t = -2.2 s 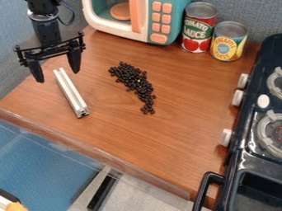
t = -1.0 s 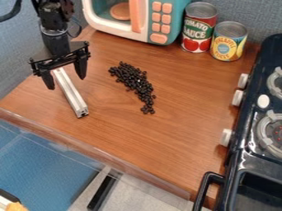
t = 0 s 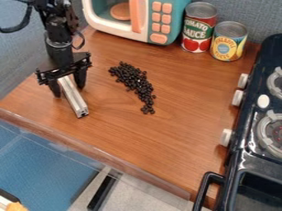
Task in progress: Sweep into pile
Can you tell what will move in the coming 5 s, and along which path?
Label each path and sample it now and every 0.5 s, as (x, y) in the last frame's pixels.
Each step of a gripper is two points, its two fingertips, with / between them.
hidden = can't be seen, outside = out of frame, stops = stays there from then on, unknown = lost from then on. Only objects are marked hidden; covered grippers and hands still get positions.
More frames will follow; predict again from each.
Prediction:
silver aluminum bar: (71, 93) (74, 85) (79, 67) (80, 59) (80, 54) (82, 44) (84, 47) (86, 48) (90, 47) (100, 52) (104, 56)
black robot gripper: (58, 96)/(81, 88) (61, 87)/(77, 81) (67, 66)/(82, 63) (72, 54)/(87, 56) (77, 46)/(90, 53) (81, 36)/(92, 46) (84, 41)/(93, 51) (86, 43)/(94, 52) (91, 42)/(98, 52) (102, 47)/(108, 57) (105, 52)/(111, 62)

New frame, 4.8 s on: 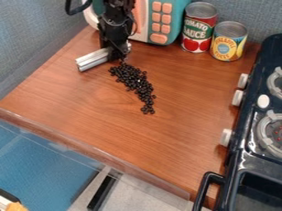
silver aluminum bar: (103, 56) (104, 59) (105, 63) (107, 66) (110, 69) (115, 73) (120, 79) (123, 85) (126, 91) (129, 98) (123, 89)
pile of dark beans: (136, 84) (136, 84) (136, 84) (136, 85) (137, 86) (138, 88) (141, 91) (145, 95) (149, 98) (152, 105) (154, 109)
black robot gripper: (105, 51)/(111, 61) (106, 54)/(112, 65) (107, 59)/(113, 69) (108, 62)/(114, 73) (111, 65)/(117, 75) (117, 69)/(122, 80) (121, 74)/(127, 85) (125, 81)/(131, 91) (129, 87)/(134, 98) (131, 94)/(137, 105) (123, 85)/(129, 96)

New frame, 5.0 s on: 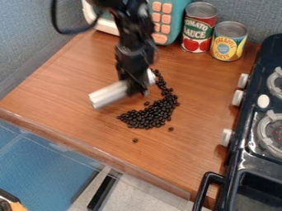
silver aluminum bar: (123, 89) (111, 58) (119, 56) (124, 58) (126, 63) (127, 67) (128, 68) (130, 74) (133, 82) (136, 89) (138, 95)
black robot gripper: (123, 85)/(129, 96) (112, 53)/(118, 64) (120, 52)/(126, 62) (125, 54)/(130, 65) (127, 59)/(132, 70) (129, 63)/(134, 73) (130, 64)/(134, 75) (132, 70)/(137, 80) (135, 78)/(140, 89) (138, 86)/(142, 97) (140, 92)/(144, 103)

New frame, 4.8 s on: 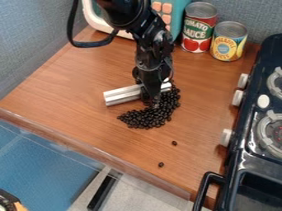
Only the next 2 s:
silver aluminum bar: (137, 93) (138, 98) (128, 81) (128, 68) (133, 64)
black robot gripper: (139, 89)/(144, 100) (140, 95)/(144, 106) (130, 76)/(135, 88) (130, 63)/(136, 74) (134, 59)/(140, 70)

